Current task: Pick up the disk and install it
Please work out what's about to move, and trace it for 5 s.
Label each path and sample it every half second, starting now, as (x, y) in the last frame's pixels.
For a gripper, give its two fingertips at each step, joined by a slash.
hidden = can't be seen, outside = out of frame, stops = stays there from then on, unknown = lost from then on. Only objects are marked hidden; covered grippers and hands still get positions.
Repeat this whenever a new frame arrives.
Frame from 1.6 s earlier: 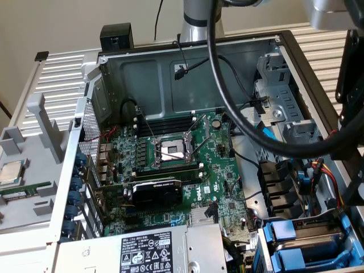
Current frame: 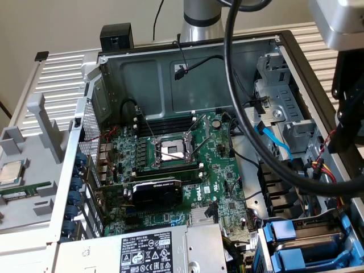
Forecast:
black two-finger gripper: (332, 151)/(353, 195) (336, 147)/(355, 192) (337, 148)/(356, 192) (335, 152)/(354, 196) (335, 160)/(353, 204) (334, 167)/(353, 212) (334, 172)/(352, 218) (332, 178)/(351, 224) (332, 181)/(350, 227) (332, 185)/(349, 230) (330, 188)/(348, 233)

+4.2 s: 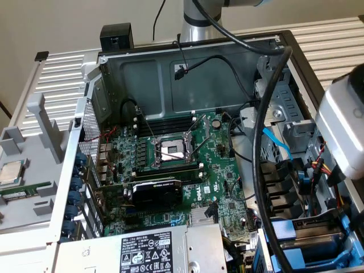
black two-finger gripper: (332, 183)/(350, 228) (331, 186)/(348, 231) (330, 189)/(347, 234) (329, 191)/(346, 236) (328, 192)/(345, 237) (328, 193)/(345, 238) stops

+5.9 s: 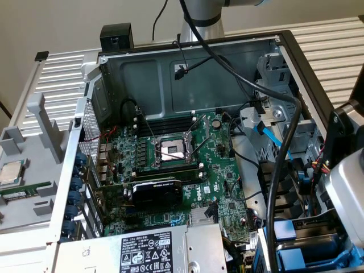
black two-finger gripper: (325, 195)/(344, 241) (325, 196)/(343, 241) (323, 197)/(342, 242) (322, 198)/(341, 243) (321, 199)/(341, 244) (320, 201)/(340, 245) (319, 204)/(340, 246) stops

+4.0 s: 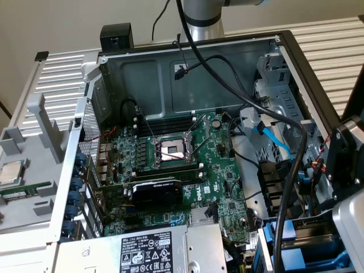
black two-finger gripper: (320, 206)/(340, 248) (320, 206)/(340, 248) (320, 206)/(341, 248) (320, 205)/(341, 247) (320, 205)/(341, 247) (320, 205)/(341, 247) (319, 205)/(341, 247) (319, 206)/(340, 246) (319, 206)/(338, 243) (320, 209)/(334, 236) (321, 212)/(330, 229)

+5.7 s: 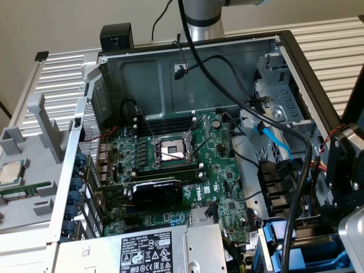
multicolored drive power cable: (325, 183) (324, 182) (324, 182) (322, 181) (320, 180) (319, 179) (317, 178) (315, 178) (313, 177) stops
black two-finger gripper: (321, 215)/(326, 225) (322, 215)/(326, 224) (321, 215)/(325, 223) (320, 215)/(324, 222) (318, 214)/(322, 221) (317, 213)/(321, 220) (316, 210)/(320, 217) (316, 205)/(319, 212) (313, 200)/(316, 207) stops

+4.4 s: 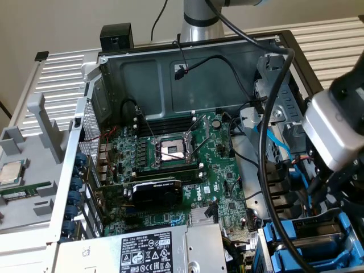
black two-finger gripper: (311, 197)/(315, 204) (311, 198)/(315, 205) (312, 200)/(316, 206) (313, 202)/(317, 209) (314, 204)/(318, 210) (315, 204)/(319, 210) stops

